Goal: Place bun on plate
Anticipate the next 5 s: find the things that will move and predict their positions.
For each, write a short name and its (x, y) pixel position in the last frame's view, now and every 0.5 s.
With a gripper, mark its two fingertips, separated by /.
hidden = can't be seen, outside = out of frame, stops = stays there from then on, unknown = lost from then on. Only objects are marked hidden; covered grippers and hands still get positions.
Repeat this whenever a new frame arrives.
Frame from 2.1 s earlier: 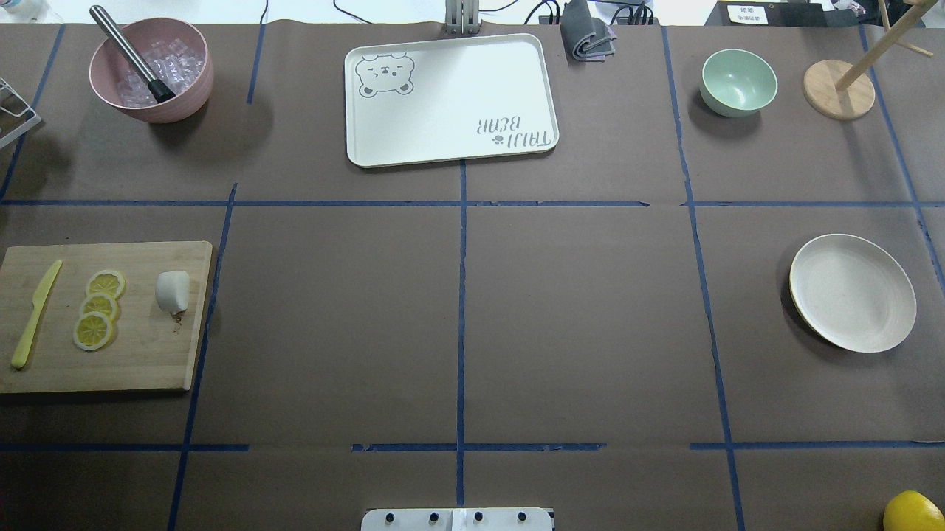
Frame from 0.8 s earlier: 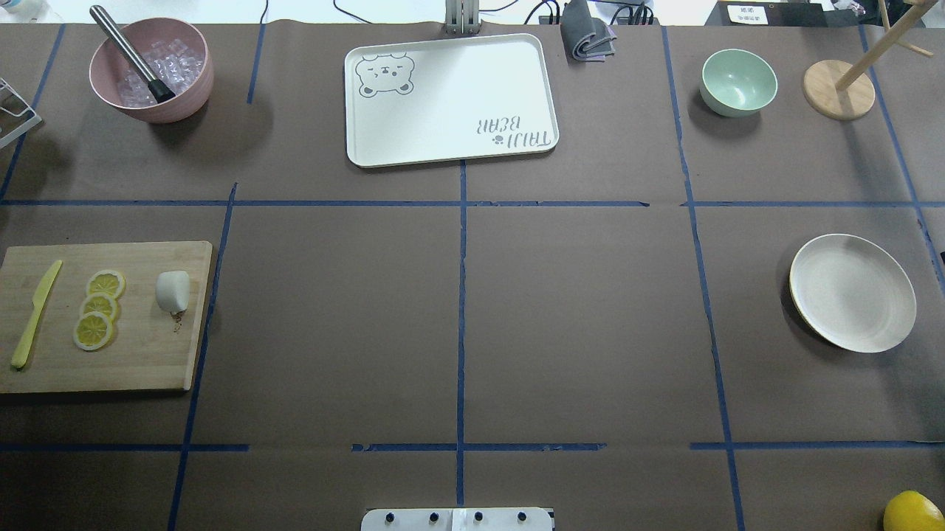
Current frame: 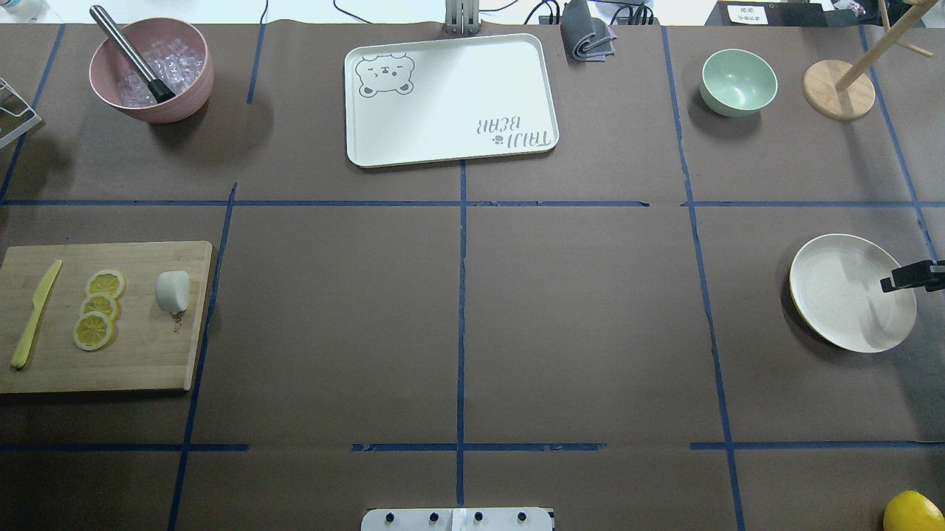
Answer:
round white plate: (852, 292) (849, 291) (804, 270) (683, 224) (532, 232) (463, 255) (453, 267) stops
robot's right gripper: (882, 285)/(925, 284) (886, 292)/(908, 291) (861, 264)/(864, 264) (736, 214)/(738, 214) (581, 228)/(583, 228) (515, 260)/(518, 261) (501, 269)/(526, 274) (554, 232)/(611, 238) (731, 202)/(788, 193) outside outside

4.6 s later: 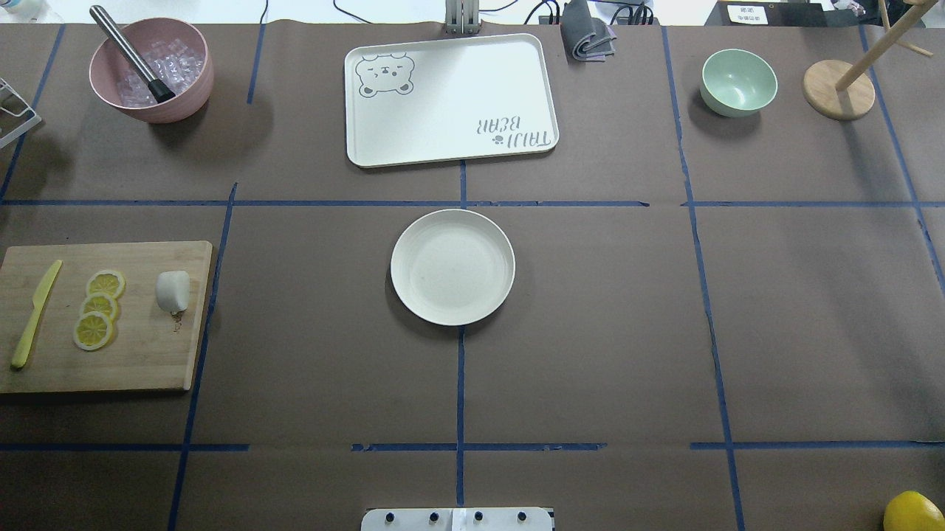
white bun: (173, 292) (173, 292) (173, 292) (173, 292) (173, 292) (173, 292) (201, 278) (316, 264) (439, 254) (460, 266) (464, 270)
robot's left gripper: outside outside (21, 229)/(75, 232) (125, 262)/(178, 260) (148, 288)/(200, 286) (158, 293)/(194, 292) (197, 280)/(203, 280) (304, 262)/(308, 261) (435, 251)/(439, 250) (460, 274)/(469, 272) (446, 278)/(487, 269)

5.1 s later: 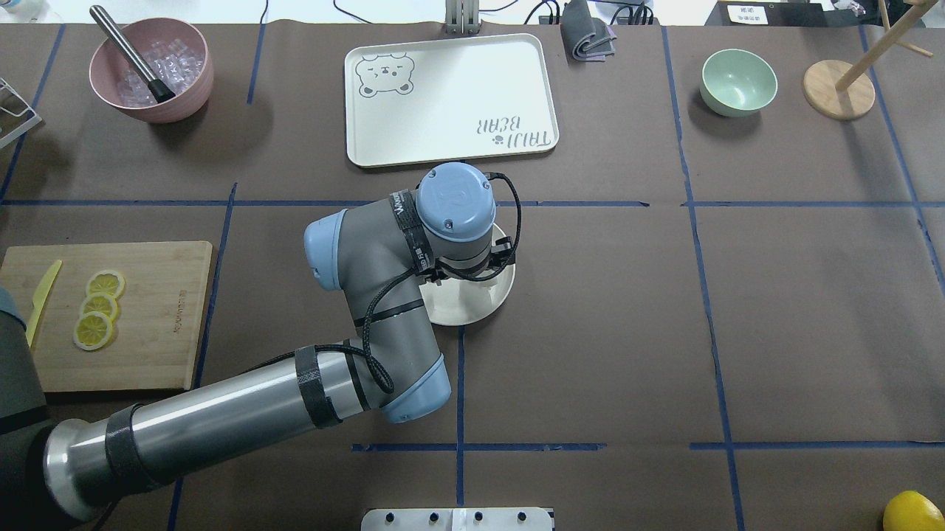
robot's left gripper: (445, 278)/(489, 269) (439, 277)/(492, 266) (433, 267)/(486, 257) (355, 247)/(414, 244) (148, 181)/(209, 198) outside outside outside outside outside outside

